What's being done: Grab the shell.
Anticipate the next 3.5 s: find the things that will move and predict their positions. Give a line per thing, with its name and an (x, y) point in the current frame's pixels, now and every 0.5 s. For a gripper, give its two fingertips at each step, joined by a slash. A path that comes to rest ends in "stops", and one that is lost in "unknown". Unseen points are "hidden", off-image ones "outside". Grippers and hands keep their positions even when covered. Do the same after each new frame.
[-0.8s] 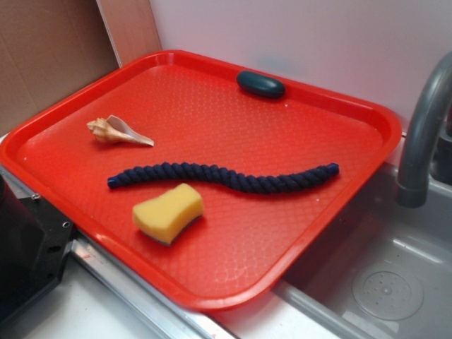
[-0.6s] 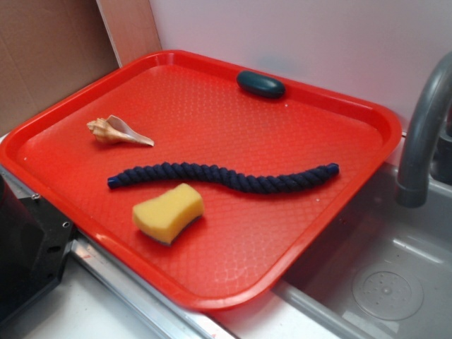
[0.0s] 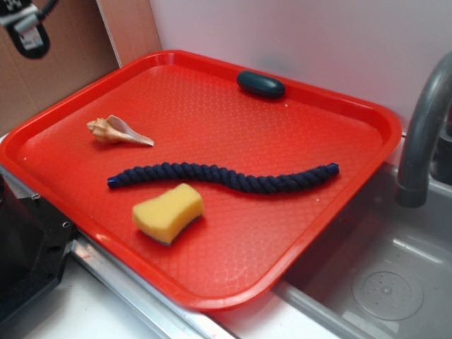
orange spiral seashell: (119, 131) (119, 131) (113, 137) (109, 140) (108, 141) (108, 142) (112, 141) (112, 144)
black robot gripper: (35, 55)/(38, 23) (77, 117)/(86, 84) (107, 153)/(117, 119) (107, 120)/(112, 104) (79, 62)/(81, 51) (78, 115)/(81, 84) (101, 164)/(104, 125) (110, 176)/(113, 141)

